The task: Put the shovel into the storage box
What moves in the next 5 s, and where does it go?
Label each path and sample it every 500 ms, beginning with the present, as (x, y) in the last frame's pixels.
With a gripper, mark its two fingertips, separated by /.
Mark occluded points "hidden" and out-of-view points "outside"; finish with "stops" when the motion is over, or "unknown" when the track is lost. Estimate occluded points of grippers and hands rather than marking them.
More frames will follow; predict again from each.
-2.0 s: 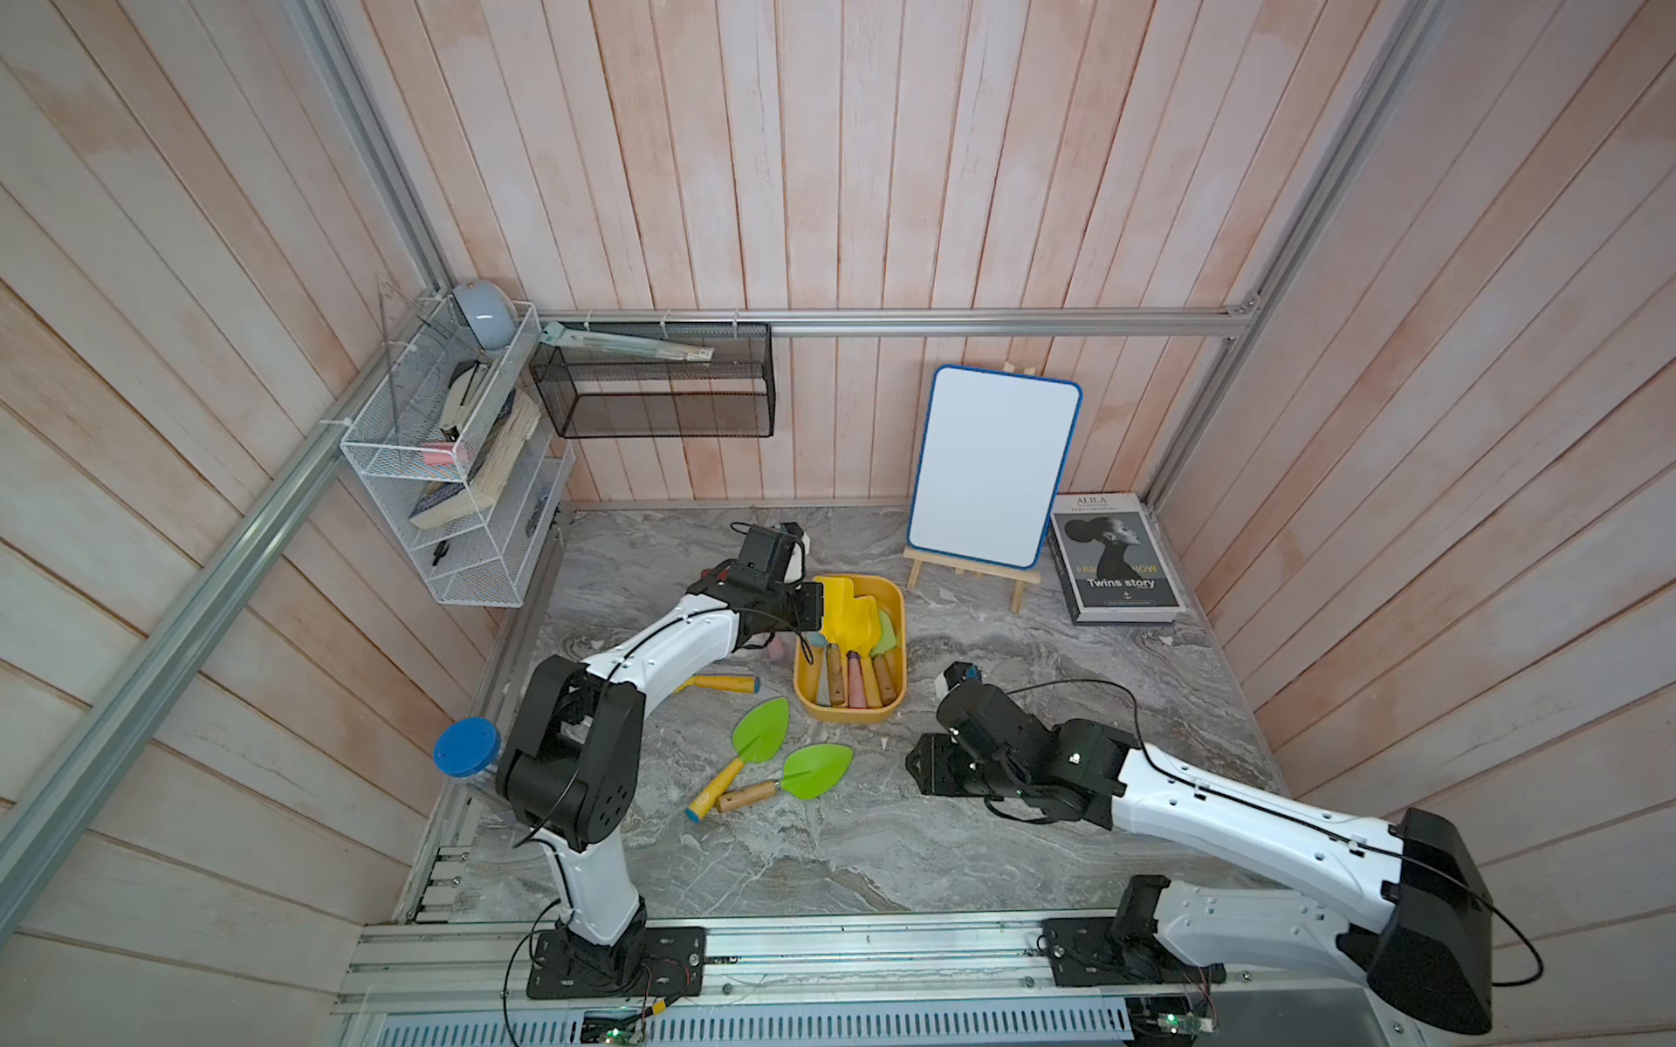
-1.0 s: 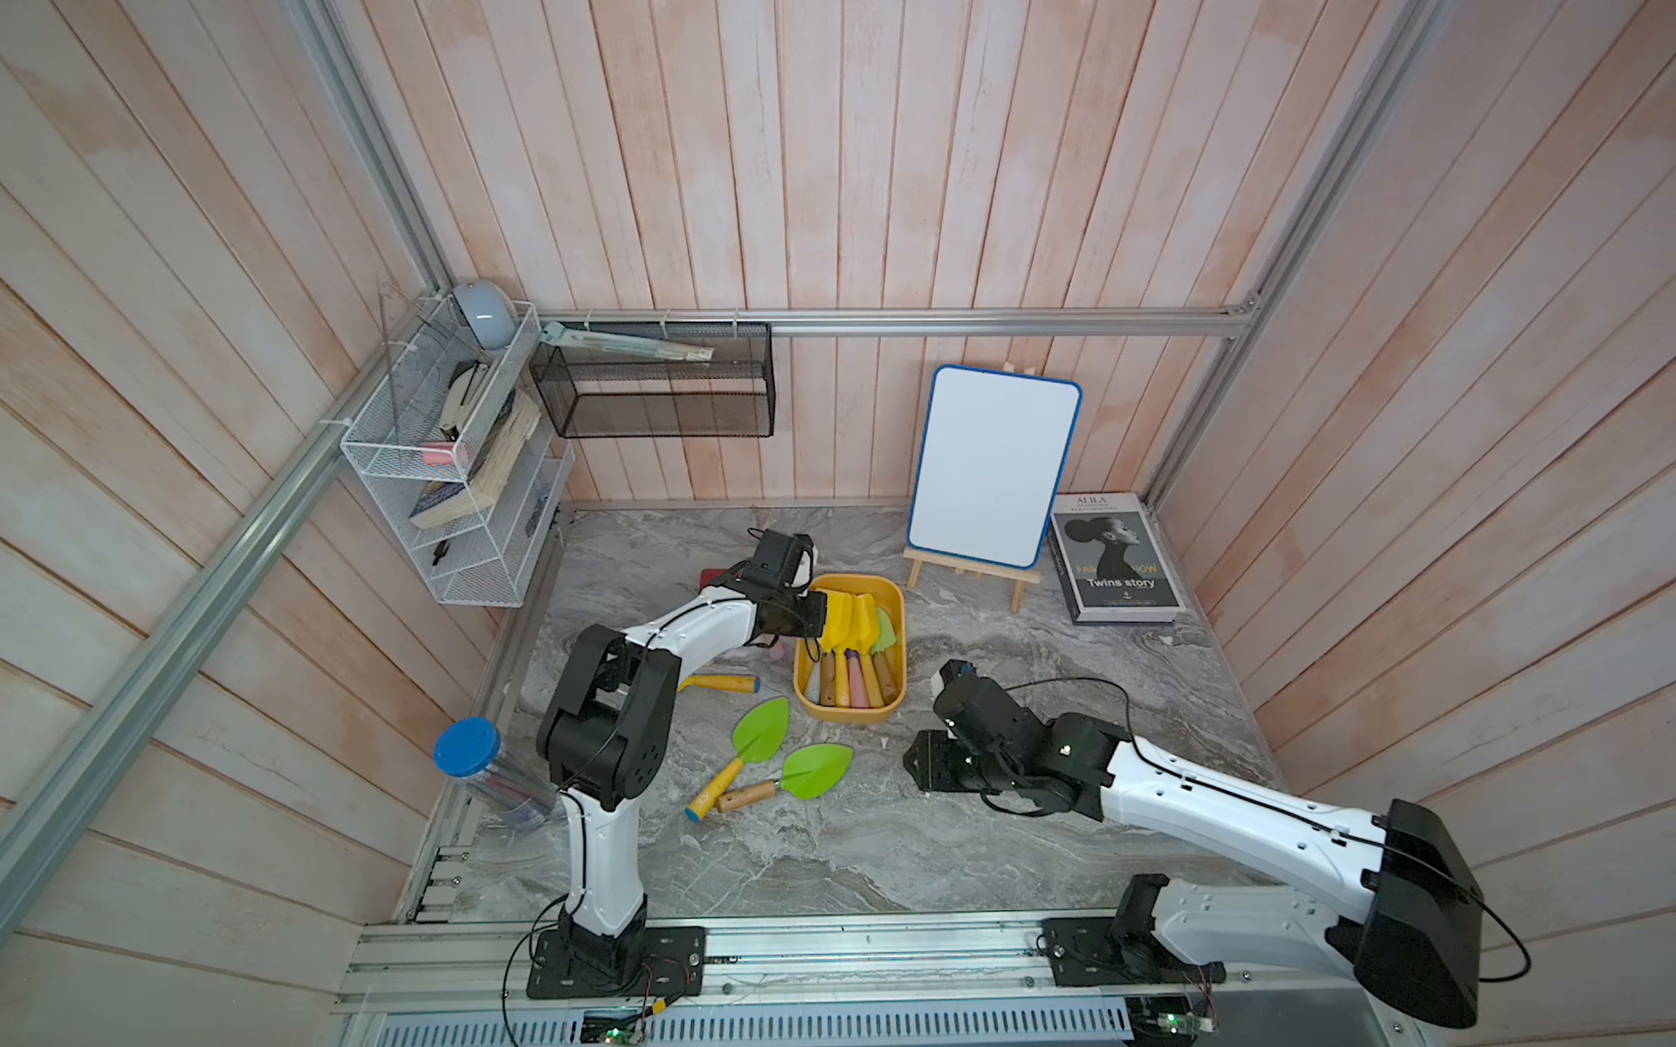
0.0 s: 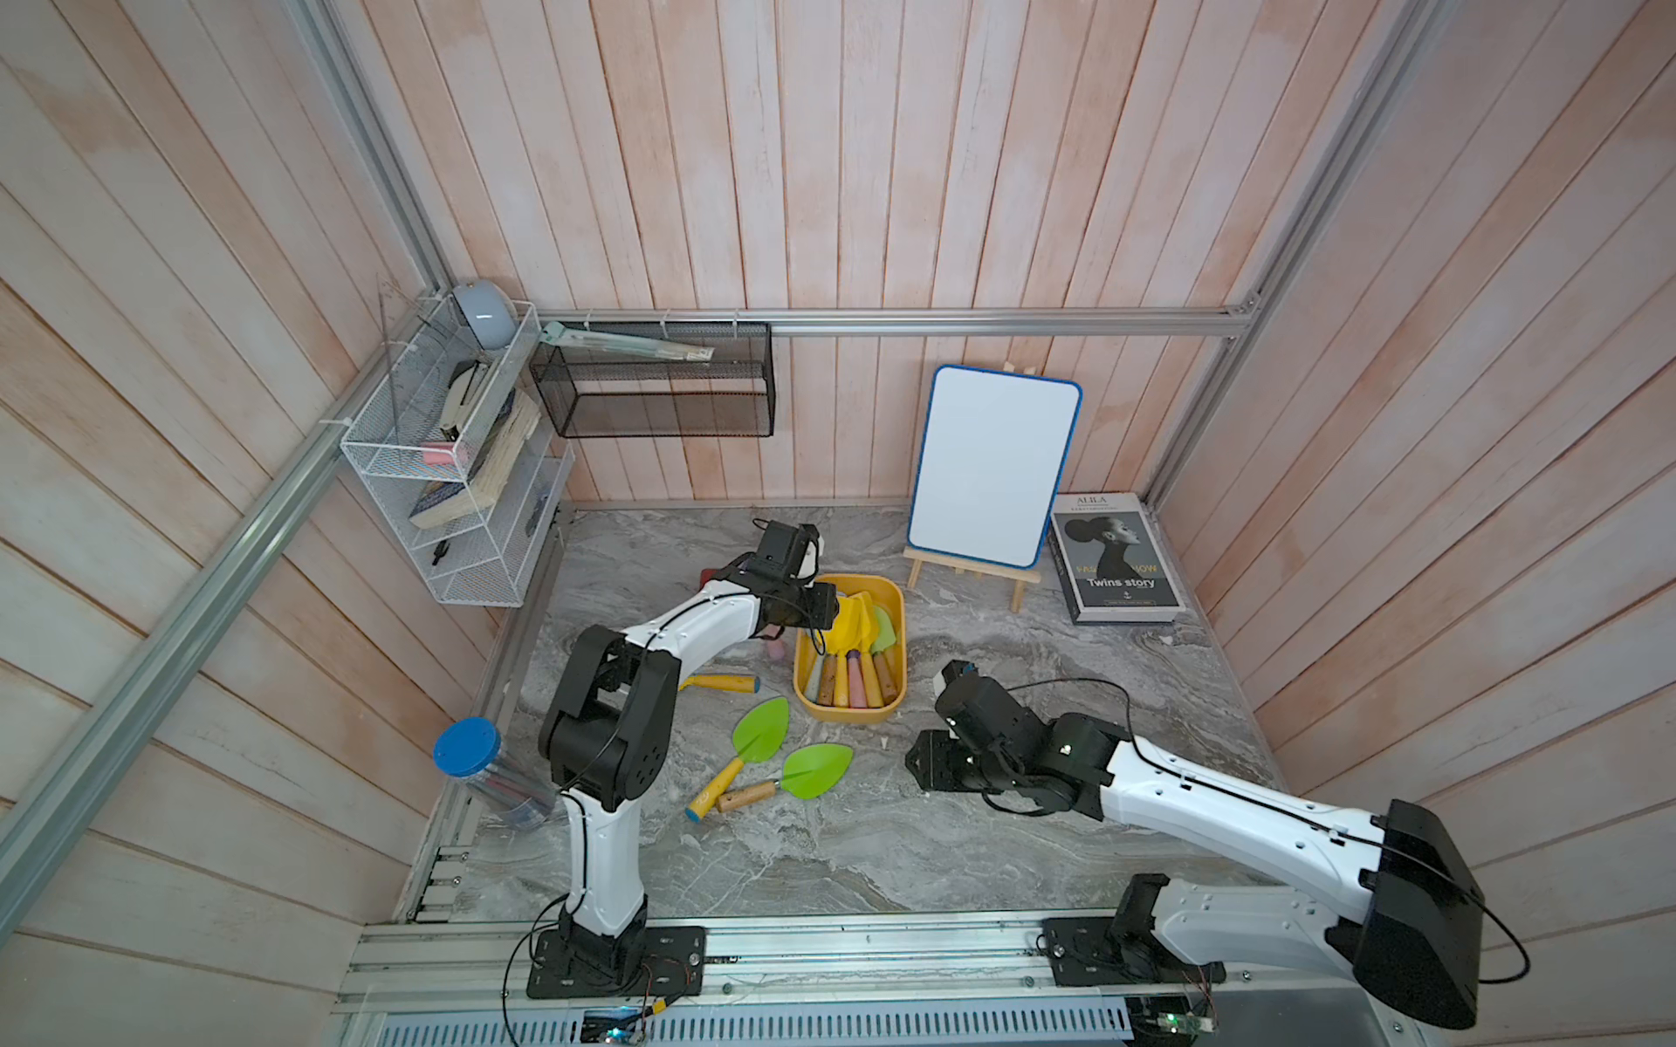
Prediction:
green shovel with wooden handle: (796, 777) (796, 777) (796, 777) (796, 777) (796, 777) (796, 777) (796, 777) (789, 774) (790, 774) (808, 765) (829, 743)
robot's left gripper: (809, 606)/(837, 609) (798, 608)/(836, 614) (756, 760)/(801, 766) (730, 802)/(779, 813) (731, 791)/(780, 801) (734, 790)/(782, 799) (740, 812)/(782, 818) (753, 821)/(770, 822) (769, 830)/(786, 832) (780, 836)/(798, 837) (810, 818)/(828, 818)
robot's right gripper: (908, 760)/(934, 761) (915, 751)/(941, 753) (915, 755)/(940, 755) (919, 760)/(943, 760) (927, 762)/(950, 763) (930, 762)/(953, 763) (934, 765)/(958, 766) (940, 768)/(963, 770) (933, 770)/(954, 772) (884, 762)/(902, 764) (854, 734)/(871, 737)

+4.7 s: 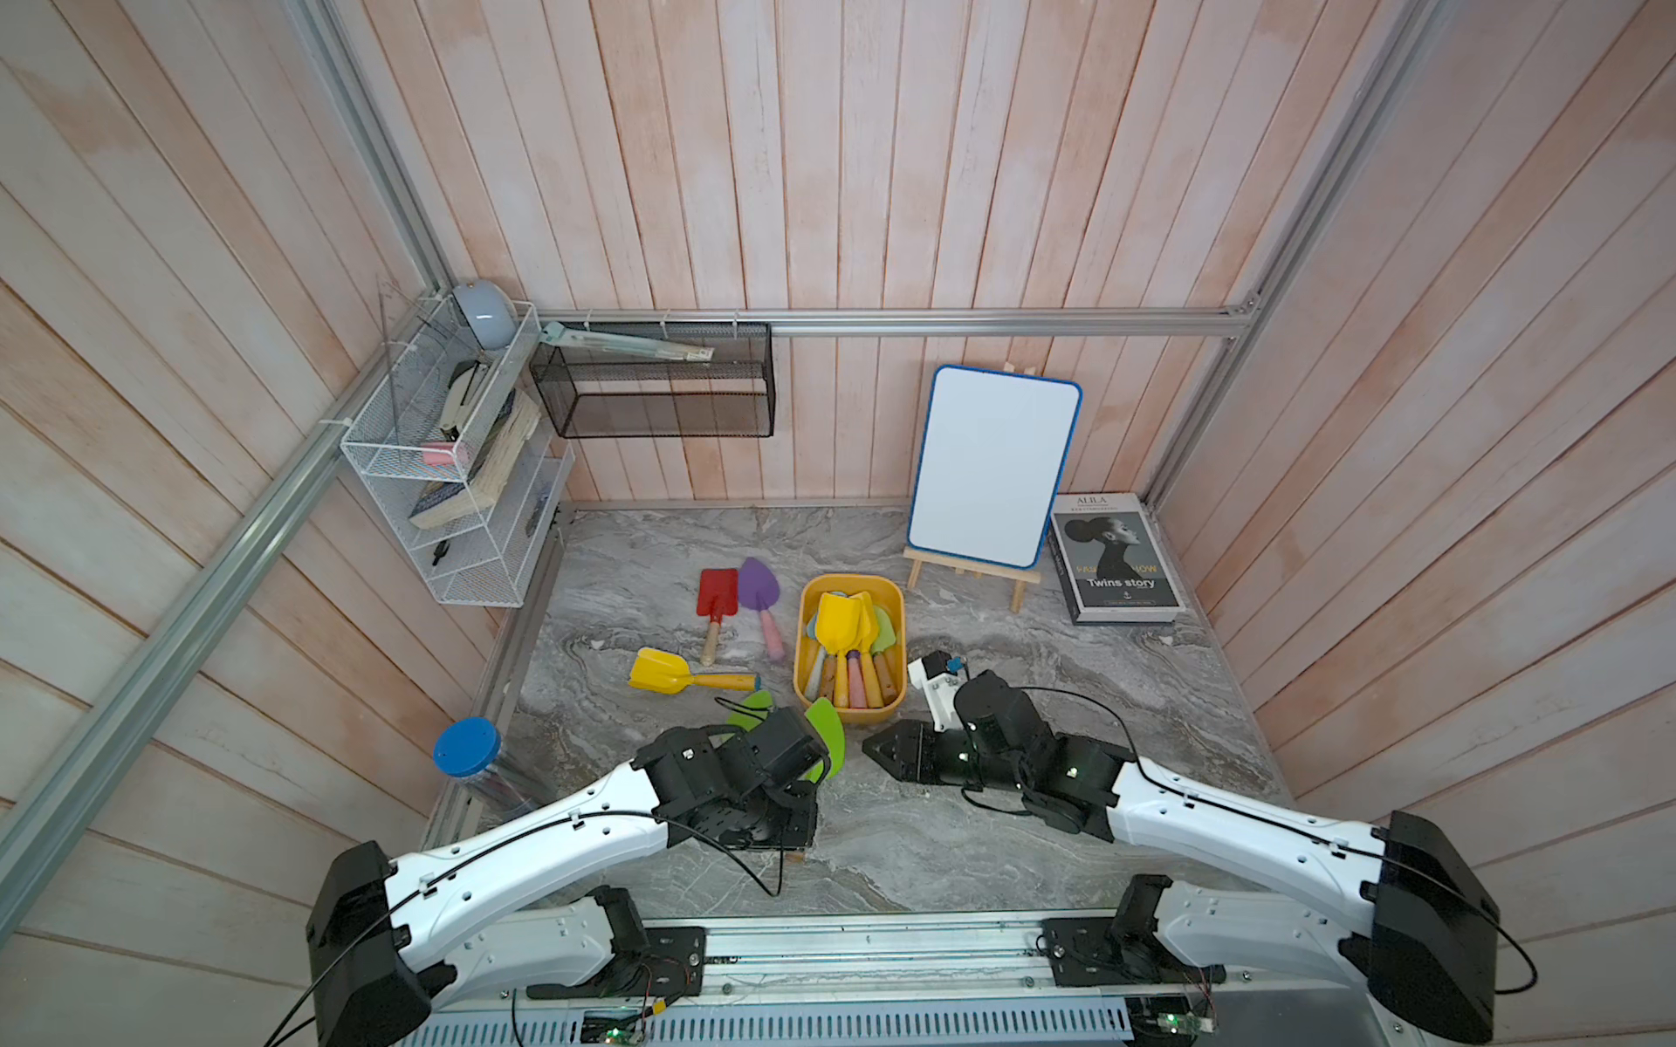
green shovel with wooden handle: (817, 759) (833, 737) (843, 728) (848, 717) (868, 687) (871, 654) (866, 629) (858, 627) stops
robot's left gripper: (793, 831)/(811, 831) (819, 812)/(835, 811) (829, 802)/(846, 802) (825, 799)/(861, 798) (818, 781)/(870, 781) (807, 751)/(864, 750) (799, 729)/(854, 726) stops
robot's right gripper: (864, 745)/(881, 747) (853, 734)/(869, 737) (858, 735)/(861, 736) (857, 732)/(859, 733) (884, 701)/(885, 702) (887, 649)/(889, 649) (877, 631)/(878, 631) (868, 624)/(869, 625) stops

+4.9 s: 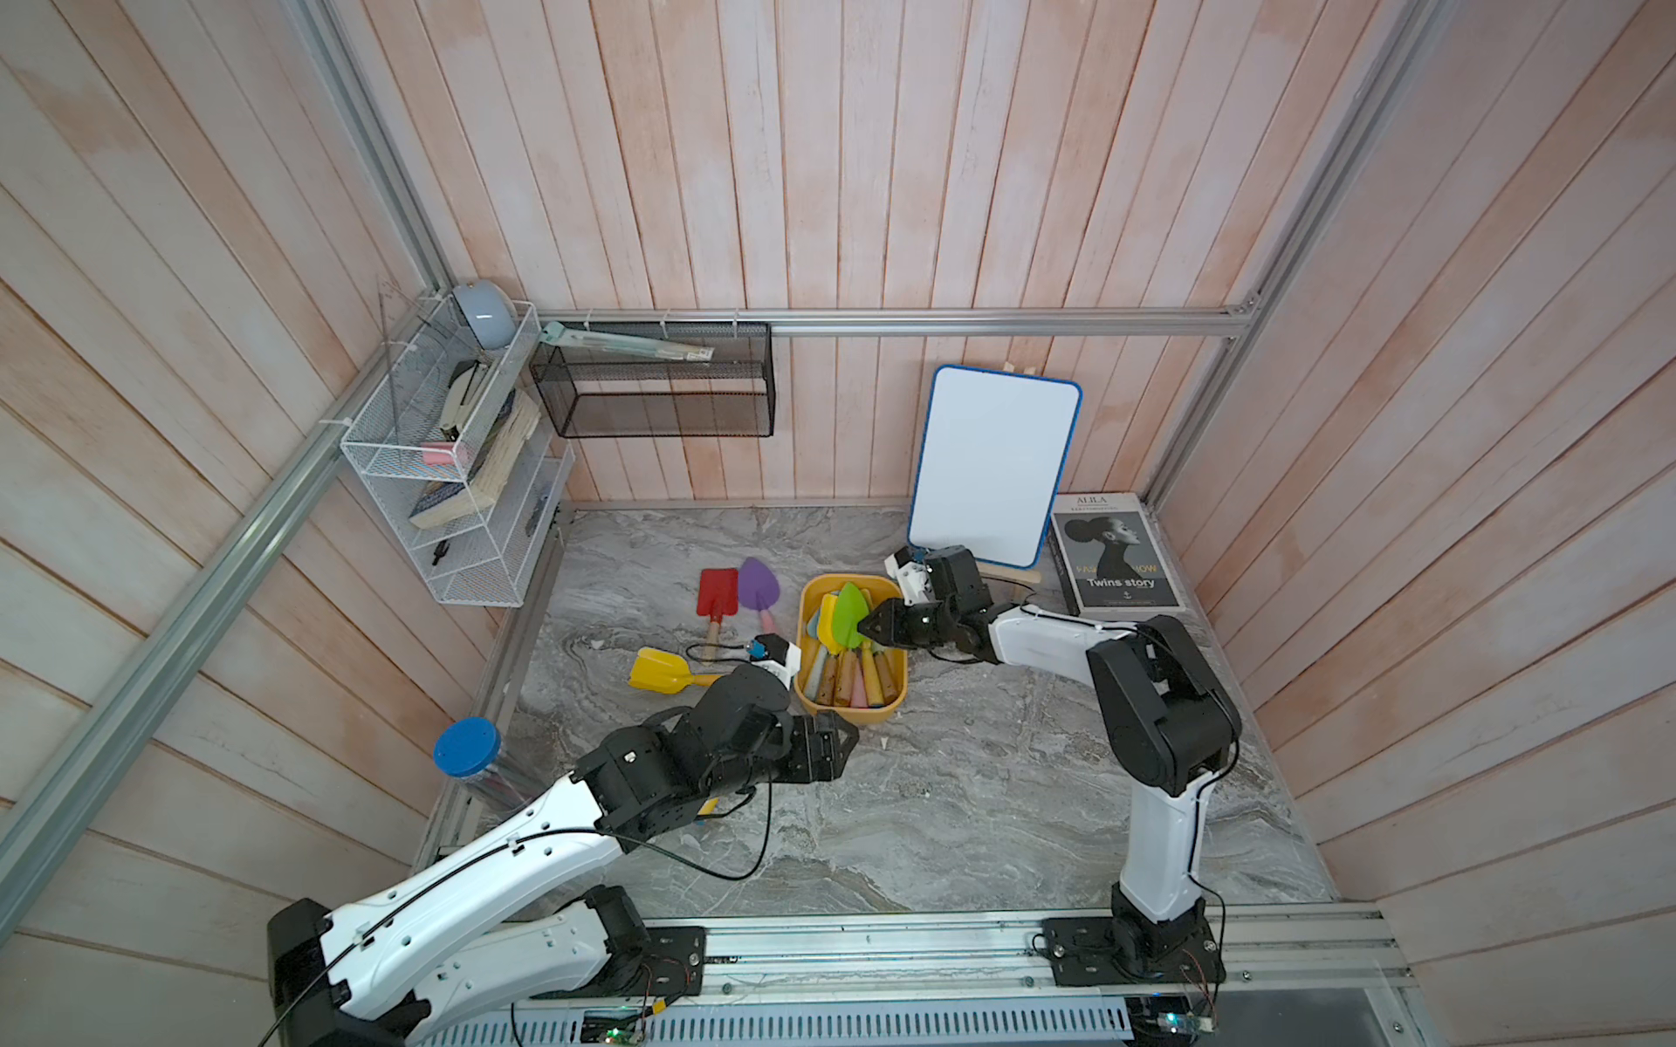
green shovel with yellow handle: (741, 746) hidden (741, 746) (741, 746) (741, 746) (741, 747) (741, 748) (771, 727) (800, 713) (816, 704) (825, 691)
robot's left gripper: (801, 736)/(856, 734) (790, 748)/(847, 746) (729, 773)/(794, 759) (673, 806)/(736, 782) (691, 806)/(751, 785) (710, 820)/(747, 809) (735, 827)/(754, 822) (771, 807)/(790, 803) (798, 803)/(817, 799) (813, 793)/(832, 789) (825, 778)/(844, 774)
robot's right gripper: (858, 628)/(866, 630) (862, 625)/(873, 627) (872, 626)/(884, 628) (889, 630)/(904, 631) (923, 685)/(937, 686) (938, 703)/(953, 705) (947, 708)/(962, 710) (918, 710)/(932, 712) (858, 675)/(871, 677) (840, 669)/(854, 671) (836, 679)/(847, 680)

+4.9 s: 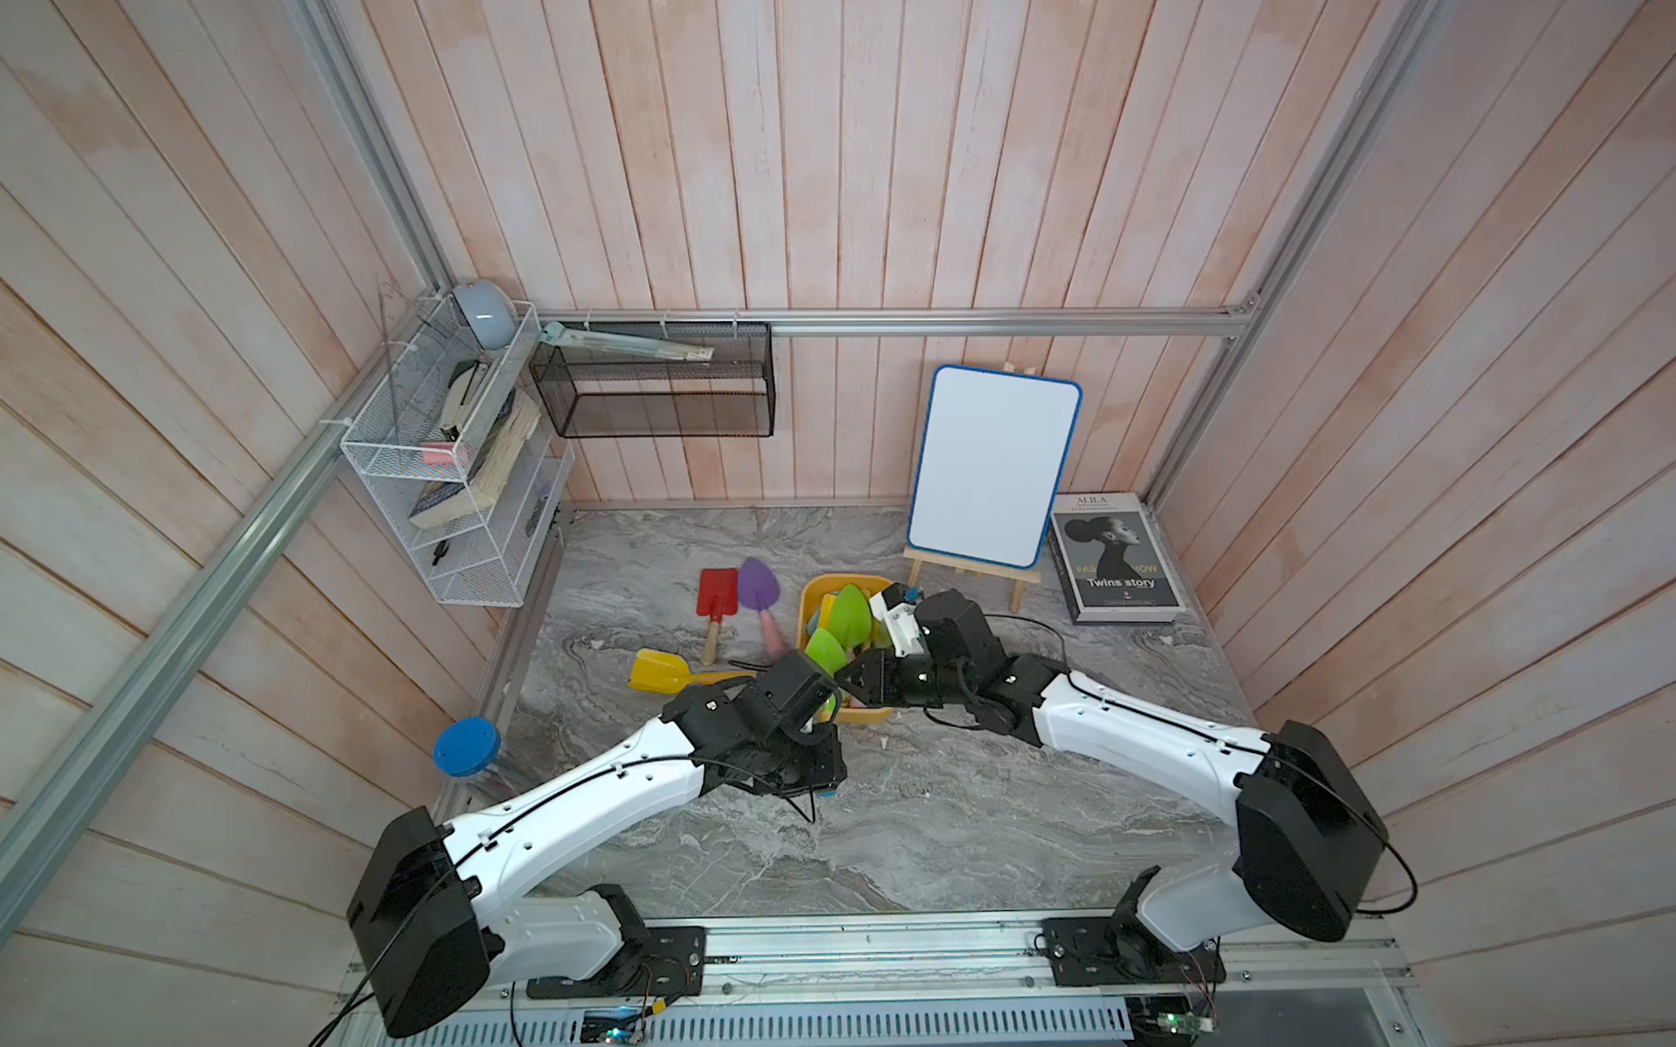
green shovel with yellow handle: (825, 691) (825, 691) (833, 683) (867, 647) (884, 626) (901, 605) (889, 622) (880, 636) stops
robot's left gripper: (825, 778)/(844, 774) (825, 777)/(844, 774) (817, 771)/(865, 763) (824, 750)/(870, 743) (825, 740)/(870, 733) (822, 739)/(867, 733) (818, 740)/(863, 734) stops
robot's right gripper: (834, 678)/(848, 680) (838, 679)/(840, 679) (840, 679)/(842, 680) (883, 626)/(885, 626) (893, 603)/(895, 603) (913, 593)/(915, 593) (901, 604)/(904, 604) (893, 614)/(896, 614) stops

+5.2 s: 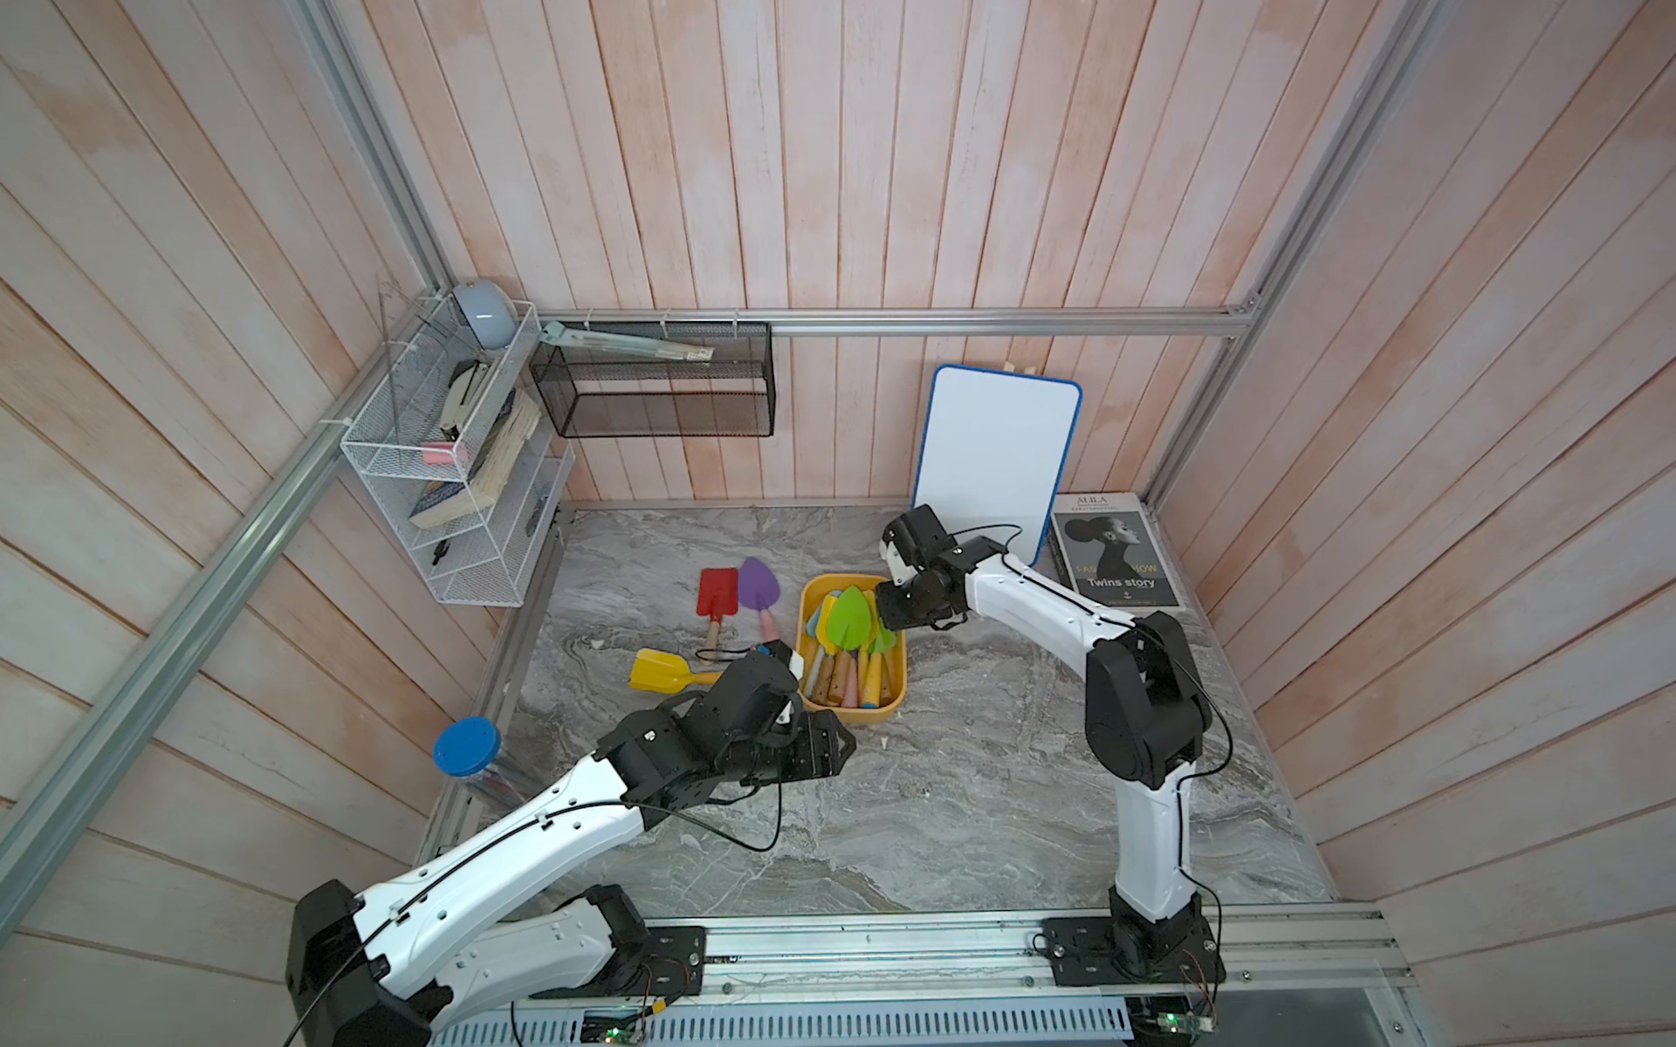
yellow shovel with yellow handle: (683, 675) hidden hidden (683, 675) (683, 675) (685, 675) (686, 678) (686, 683) (684, 680) (728, 678) (778, 670)
robot's left gripper: (806, 752)/(853, 744) (724, 729)/(767, 695) (730, 709)/(767, 670) (721, 717)/(756, 677) (715, 707)/(747, 665) (728, 698)/(758, 660) (729, 705)/(748, 679) (719, 725)/(729, 711) (694, 727)/(705, 712) (740, 743)/(755, 733) (803, 735)/(819, 730)
robot's right gripper: (882, 618)/(894, 616) (886, 615)/(899, 612) (876, 657)/(888, 653) (871, 670)/(882, 666) (876, 673)/(886, 667) (882, 670)/(891, 665) (886, 686)/(895, 682) (889, 685)/(897, 680) (883, 674)/(891, 672) (867, 644)/(877, 644) (835, 627)/(847, 627)

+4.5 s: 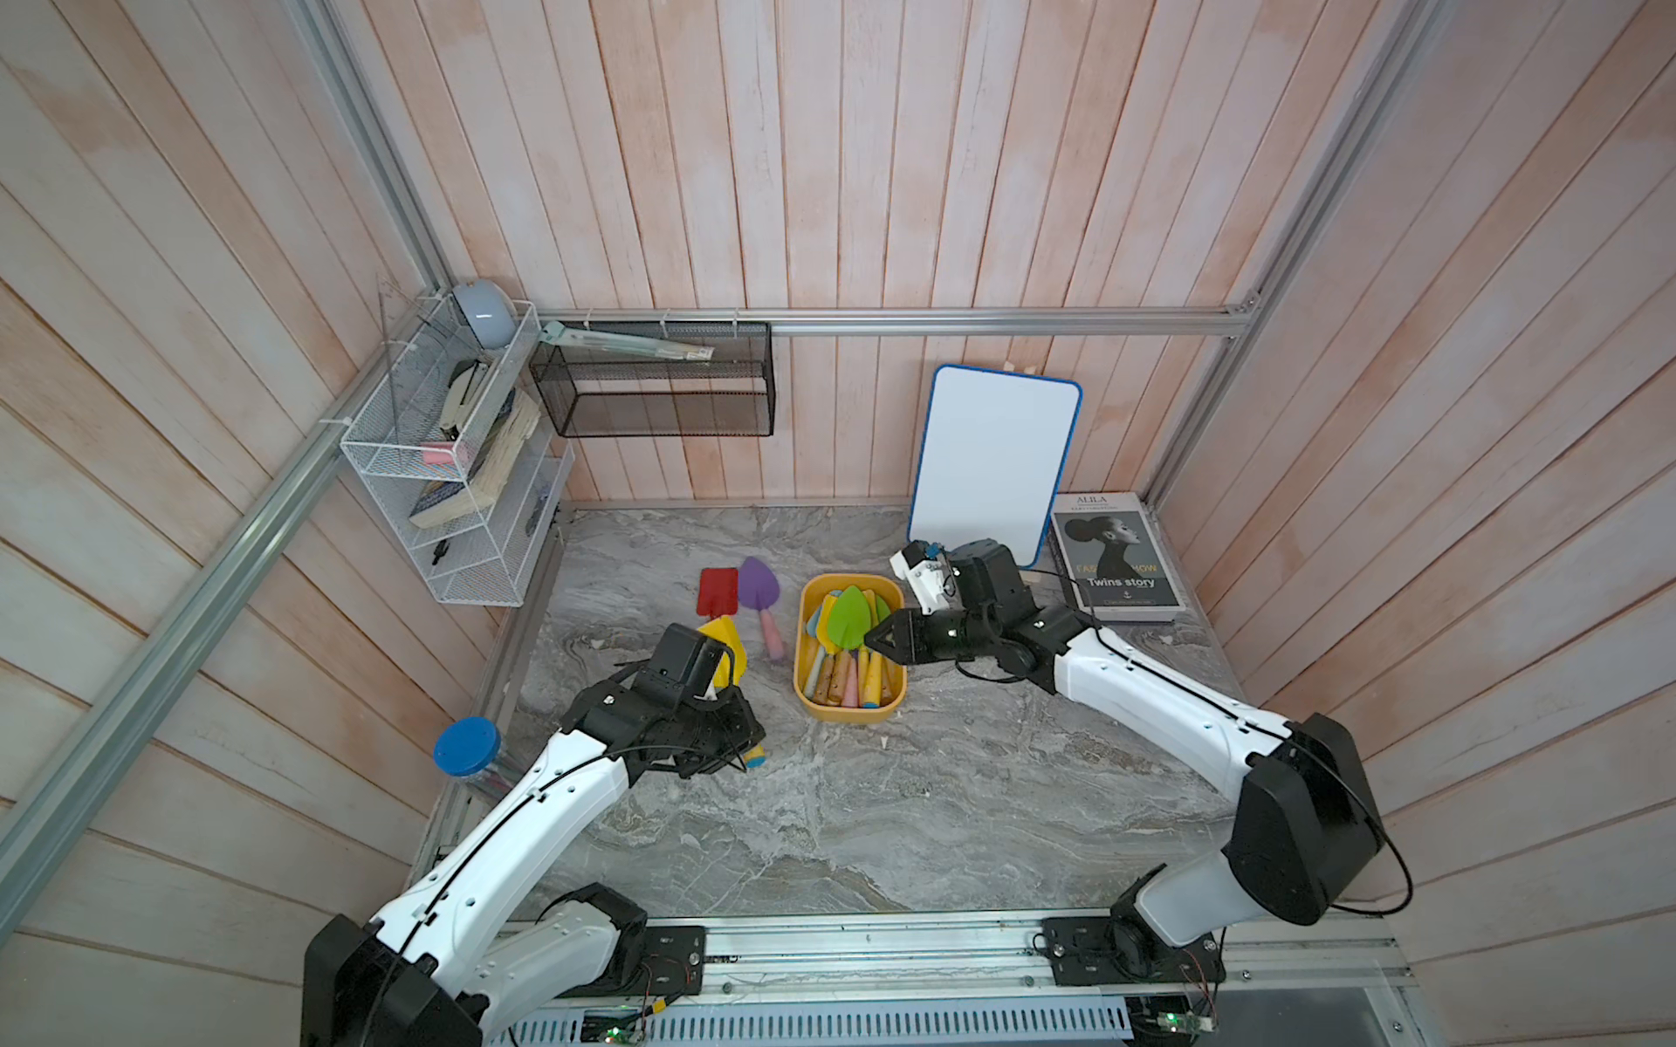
yellow shovel with yellow handle: (731, 678) (781, 670) (814, 664) (820, 662) (825, 660) (825, 660) (835, 644) (859, 628) stops
robot's left gripper: (746, 745)/(761, 735) (804, 732)/(821, 727) (800, 737)/(817, 733) (810, 731)/(827, 727) (818, 731)/(835, 728) (818, 731)/(839, 727) (810, 719)/(861, 709) (807, 707)/(857, 696) stops
robot's right gripper: (864, 641)/(874, 640) (834, 629)/(846, 629) (831, 636)/(844, 636) (828, 640)/(842, 639) (829, 640)/(838, 640) (834, 638)/(836, 638) (850, 624)/(853, 624) (875, 611)/(877, 611) stops

